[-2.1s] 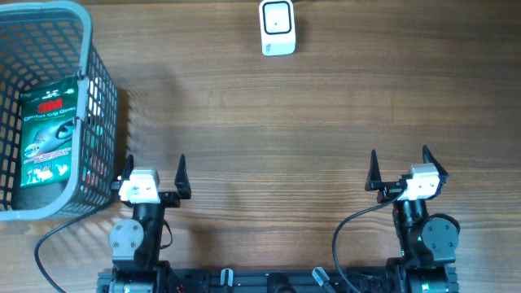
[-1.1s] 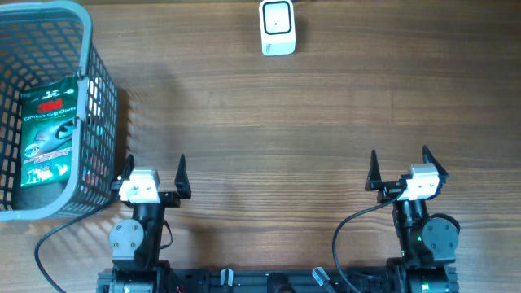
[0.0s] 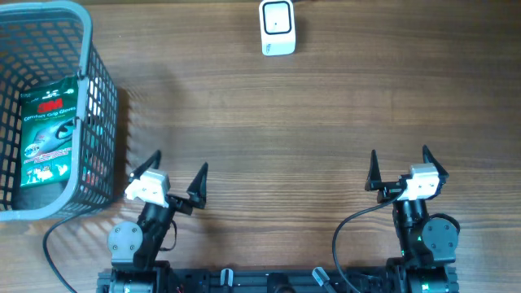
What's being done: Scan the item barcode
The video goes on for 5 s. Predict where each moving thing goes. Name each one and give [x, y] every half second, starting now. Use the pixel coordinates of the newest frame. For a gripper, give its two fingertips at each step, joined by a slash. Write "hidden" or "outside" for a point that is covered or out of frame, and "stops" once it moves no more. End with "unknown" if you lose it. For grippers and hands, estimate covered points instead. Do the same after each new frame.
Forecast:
green 3M gloves package: [49, 132] [49, 132] [49, 132] [49, 132] [49, 132] [49, 132] [49, 131] [48, 126] [40, 106] [60, 78] [233, 117]
left gripper: [159, 151]/[206, 163] [171, 146]/[217, 179] [155, 75]/[208, 91] [58, 52]/[92, 56] [28, 87]/[48, 132] [27, 119]/[36, 181] [39, 133]/[41, 180] [50, 138]/[52, 162] [30, 121]/[31, 133] [40, 82]/[41, 90] [196, 104]/[197, 113]

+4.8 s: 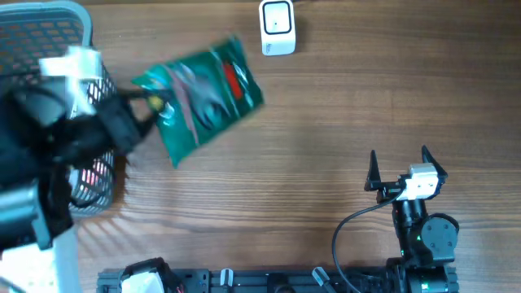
green 3M gloves package: [200, 98] [281, 147] [312, 163] stops
small jar with green lid: hidden [52, 160] [52, 160] [52, 160] [53, 160] [53, 159] [54, 157] hidden [60, 86] hidden [240, 142]
left gripper: [161, 94]/[163, 104] [248, 120]/[248, 125] [259, 82]/[261, 105] [57, 70]/[70, 88] [21, 88]/[33, 113] [39, 112]/[46, 148] [54, 129]/[56, 168] [54, 126]/[56, 163] [54, 96]/[59, 133] [168, 106]/[166, 137] [247, 130]/[236, 159]

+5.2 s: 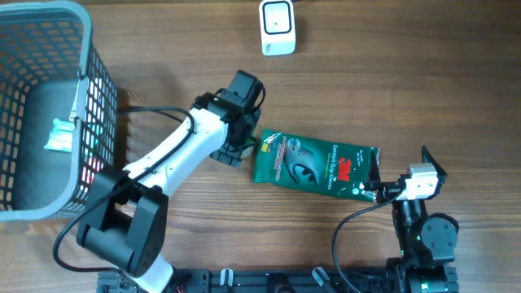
green 3M gloves package: [316, 164] [316, 164] [316, 164] [316, 164] [316, 164] [316, 164] [316, 164] [316, 164] [316, 164] [321, 166] [329, 169]
small jar with green lid: [240, 142] [239, 140] [239, 140] [239, 140] [239, 140] [239, 140] [240, 140] [242, 140] [243, 140] [249, 140] [259, 139]
teal wipes packet: [70, 138] [70, 138] [70, 138] [70, 138] [58, 117] [37, 83] [149, 107] [202, 141] [206, 145] [214, 146] [227, 147]
small pink tissue pack: [94, 171] [94, 171] [94, 171] [92, 174] [91, 178] [90, 182] hidden hidden hidden [90, 185] [90, 185]
left gripper: [248, 130]/[236, 160] [45, 25]/[58, 44] [48, 85]/[48, 121] [68, 114]/[64, 144] [56, 99]/[52, 119] [26, 68]/[24, 80] [141, 90]/[136, 99] [205, 118]/[189, 132] [219, 126]/[192, 149] [227, 130]/[201, 151] [242, 131]/[216, 150]

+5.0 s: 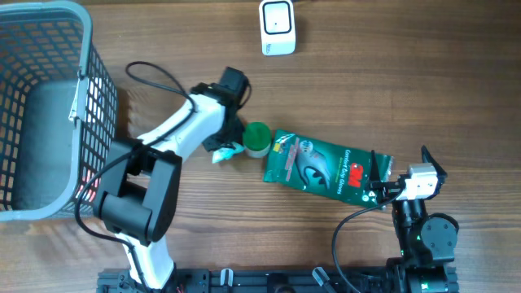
green 3M gloves package: [328, 168] [338, 174] stops
small jar with green lid: [257, 139] [272, 134] stops
teal wipes packet: [224, 146] [241, 148] [239, 148] [239, 148] [239, 148] [239, 148] [239, 148] hidden [239, 148] stops
small pink tissue pack: [90, 185] hidden hidden [90, 185] [87, 181] [81, 170] [107, 121] [249, 171] [275, 186] [282, 191] [282, 191]
left gripper: [239, 130]/[213, 150] [222, 97]/[209, 122] [154, 45]/[159, 82] [88, 109]/[84, 151] [78, 141]/[74, 178] [77, 149]/[73, 174] [101, 103]/[96, 133] [256, 160]/[241, 177] [171, 83]/[192, 112] [47, 45]/[88, 61] [59, 83]/[65, 99]

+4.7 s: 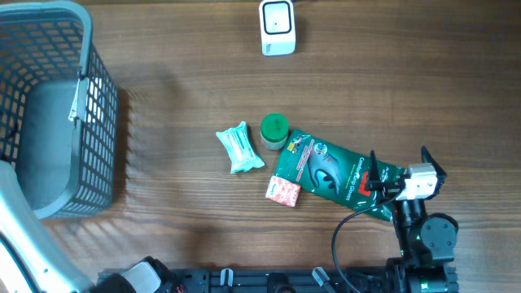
flat white sachet: [83, 101] [83, 101] [83, 101] [80, 101] [77, 101] [54, 80] [163, 65] [317, 129] [324, 138] [330, 145] [330, 145]
left gripper: outside [59, 83]/[65, 99] [80, 85]/[77, 109] [78, 88]/[76, 107] [77, 91]/[75, 104] [62, 67]/[60, 81] [176, 57]/[169, 75] [332, 122]/[324, 133] [337, 83]/[321, 108] [317, 65]/[304, 98] [201, 131]/[229, 149]
right gripper: [373, 150]/[423, 146] [373, 150]/[423, 146] [373, 150]/[423, 146] [373, 150]/[423, 146] [373, 150]/[423, 146] [373, 150]/[423, 146] [373, 150]/[423, 146] [373, 150]/[423, 146] [373, 150]/[423, 146] [371, 152]/[418, 147] [363, 165]/[391, 154]

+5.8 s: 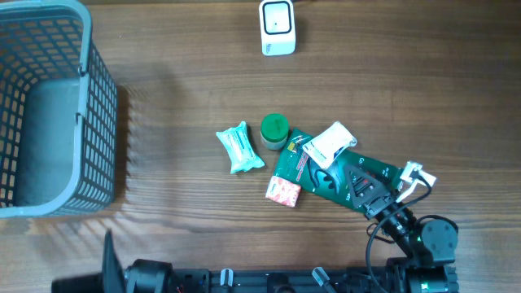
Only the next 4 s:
small pink tissue pack: [282, 191] [282, 191] [282, 191] [276, 184] [268, 167] [270, 142] [269, 149] [261, 112] [274, 19]
left gripper: [16, 236]/[109, 230] [14, 216]/[119, 213] [66, 180]/[153, 193] [83, 176]/[162, 192] [90, 178]/[165, 194] [101, 172]/[173, 186] [148, 150]/[199, 162] [155, 172]/[203, 183] [158, 187]/[203, 197]
right gripper: [350, 186]/[347, 166] [358, 166]/[333, 140] [282, 187]/[287, 161] [277, 186]/[282, 172] [276, 168]/[279, 162] [281, 145]/[286, 139] [277, 152]/[281, 147] [265, 125]/[269, 119] [274, 36]/[276, 28]

